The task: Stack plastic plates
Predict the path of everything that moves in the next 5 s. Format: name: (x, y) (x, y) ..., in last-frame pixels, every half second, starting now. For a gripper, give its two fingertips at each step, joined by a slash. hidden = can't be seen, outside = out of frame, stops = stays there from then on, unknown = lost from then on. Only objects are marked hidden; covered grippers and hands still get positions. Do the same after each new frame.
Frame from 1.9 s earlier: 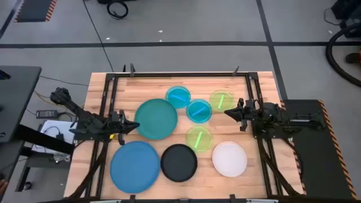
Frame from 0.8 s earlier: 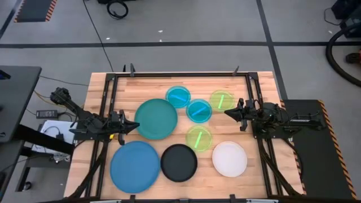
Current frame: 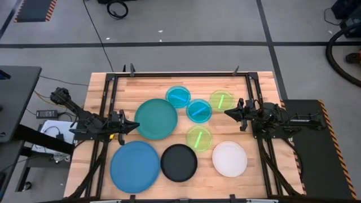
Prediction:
robot's left gripper: (140, 124)/(140, 125) (140, 124)/(140, 125) (138, 121)/(138, 122) (136, 118)/(136, 118) (140, 120)/(140, 120) (152, 133)/(152, 134) (152, 138)/(152, 139) (154, 138)/(154, 139) (152, 137)/(153, 142) (151, 135)/(151, 140) (147, 137)/(147, 141)
robot's right gripper: (224, 111)/(224, 111) (224, 111)/(224, 111) (226, 108)/(226, 108) (232, 100)/(232, 99) (223, 103)/(223, 102) (214, 101)/(214, 101) (202, 107)/(202, 106) (196, 117)/(196, 116) (187, 125)/(187, 124) (179, 130)/(179, 129) (174, 132)/(172, 128)

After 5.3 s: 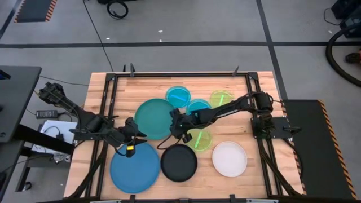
large teal plate: (156, 119) (156, 119) (157, 119) (159, 121) (162, 123) (160, 122) (156, 123) (150, 129) (145, 136) (141, 144) (138, 155)
robot's left gripper: (146, 136)/(147, 141) (146, 136)/(147, 140) (144, 135)/(145, 139) (144, 135)/(145, 139) (144, 136)/(145, 140) (143, 135)/(144, 140) (139, 133)/(139, 138) (136, 134)/(135, 139) (133, 134)/(132, 139) (129, 140)/(126, 144) (126, 152)/(123, 157)
robot's right gripper: (172, 129)/(171, 126) (175, 109)/(176, 105) (173, 108)/(175, 105) (173, 108)/(174, 106) (171, 105)/(171, 104) (168, 102)/(168, 102) (162, 101)/(162, 100) (158, 108)/(159, 108) (157, 115)/(157, 114) (156, 124)/(157, 124) (154, 136)/(155, 136)

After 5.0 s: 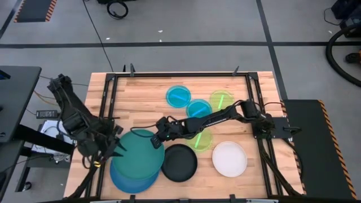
large teal plate: (138, 155) (136, 161) (133, 163) (127, 170) (128, 170) (132, 168) (134, 167) stops
robot's left gripper: (126, 152)/(123, 157) (120, 160)/(116, 165) (120, 161)/(116, 165) (118, 162)/(115, 166) (117, 162)/(113, 167) (117, 162)/(113, 167) (117, 162)/(113, 167) (117, 162)/(113, 167) (117, 162)/(113, 167) (117, 161)/(114, 165) (121, 154)/(118, 159)
robot's right gripper: (154, 136)/(155, 136) (153, 140)/(153, 140) (151, 143)/(152, 143) (144, 150)/(144, 150) (143, 148)/(144, 147) (146, 147)/(147, 146) (148, 146)/(149, 145) (148, 147)/(149, 145) (148, 145)/(151, 142) (155, 145)/(157, 141) (168, 147)/(169, 143)

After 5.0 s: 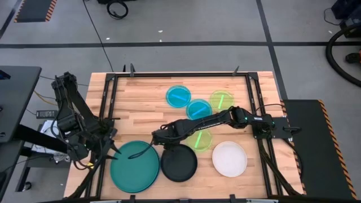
black plate: (179, 163) (179, 163) (179, 163) (179, 163) (179, 162) (180, 164) (175, 158) (163, 154) (150, 152) (144, 146) (148, 138)
robot's left gripper: (121, 154)/(118, 159) (128, 148)/(126, 153) (130, 151)/(130, 156) (130, 151)/(130, 156) (130, 151)/(130, 156) (130, 151)/(130, 156) (131, 152)/(131, 157) (134, 154)/(133, 159) (134, 154)/(133, 159) (134, 147)/(134, 152) (134, 125)/(136, 129)
robot's right gripper: (168, 147)/(169, 143) (177, 147)/(177, 142) (177, 145)/(177, 140) (178, 147)/(178, 143) (177, 146)/(177, 144) (178, 146)/(178, 145) (174, 140)/(174, 139) (167, 136)/(167, 135) (156, 136)/(156, 136) (150, 130)/(150, 129) (154, 121)/(154, 120)

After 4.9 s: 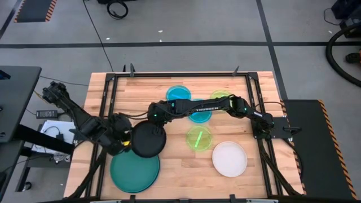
black plate: (148, 139) (147, 135) (144, 134) (143, 134) (142, 137) (137, 139) (129, 152) (130, 163) (131, 167) (133, 168) (134, 170)
robot's left gripper: (134, 128)/(136, 132) (131, 122)/(137, 128) (131, 125)/(135, 129) (132, 128)/(133, 129) (132, 130)/(133, 131) (127, 131)/(128, 132) (119, 143)/(119, 144) (121, 155)/(121, 156) (123, 158)/(124, 159) (123, 156)/(125, 158) (122, 155)/(125, 159)
robot's right gripper: (153, 122)/(154, 121) (153, 119)/(153, 118) (150, 117)/(150, 116) (148, 119)/(149, 118) (148, 120)/(149, 113) (164, 119)/(165, 110) (174, 126)/(175, 118) (174, 135)/(174, 127) stops

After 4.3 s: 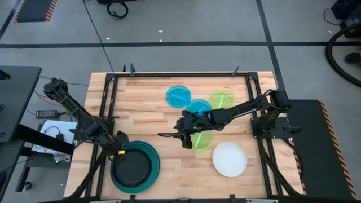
robot's left gripper: (123, 157)/(124, 159) (122, 155)/(125, 159) (129, 153)/(131, 157) (138, 147)/(139, 153) (141, 144)/(141, 150) stops
robot's right gripper: (174, 137)/(174, 128) (174, 138)/(174, 129) (183, 141)/(183, 133) (197, 146)/(197, 138) (213, 155)/(213, 146) (226, 149)/(228, 143) (235, 146)/(237, 140) (236, 145)/(238, 140) (235, 144)/(237, 140) (233, 144)/(234, 142) (231, 141)/(231, 141)

